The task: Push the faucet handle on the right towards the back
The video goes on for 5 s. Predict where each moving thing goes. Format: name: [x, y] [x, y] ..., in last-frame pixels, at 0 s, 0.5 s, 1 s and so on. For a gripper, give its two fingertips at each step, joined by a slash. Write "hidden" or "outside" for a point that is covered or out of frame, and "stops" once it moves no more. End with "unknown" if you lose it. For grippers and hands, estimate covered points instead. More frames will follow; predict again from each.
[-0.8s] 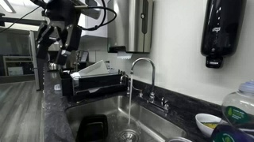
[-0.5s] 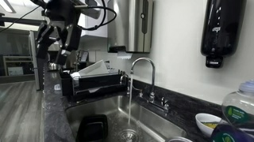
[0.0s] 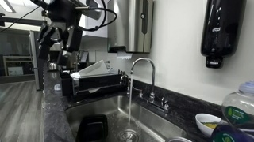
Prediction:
gripper: [60, 66]/[43, 60] [94, 79]/[75, 74] [122, 90]/[103, 86] [126, 91]/[106, 88] [130, 95]/[112, 90] [141, 98]/[123, 94] [149, 95]/[132, 92] [152, 96]/[135, 93] [153, 95]/[136, 92] [155, 98]/[138, 96] [159, 103]/[142, 101]

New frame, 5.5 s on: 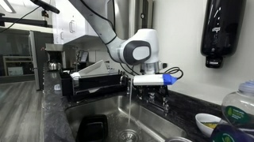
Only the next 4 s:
gripper: [162, 103]/[144, 103] [164, 102]/[146, 103] [165, 102]/[148, 103] [168, 102]/[150, 104] [169, 102]/[152, 105] [171, 101]/[153, 105] [174, 102]/[156, 106] [173, 102]/[156, 106] [156, 103]/[137, 105]

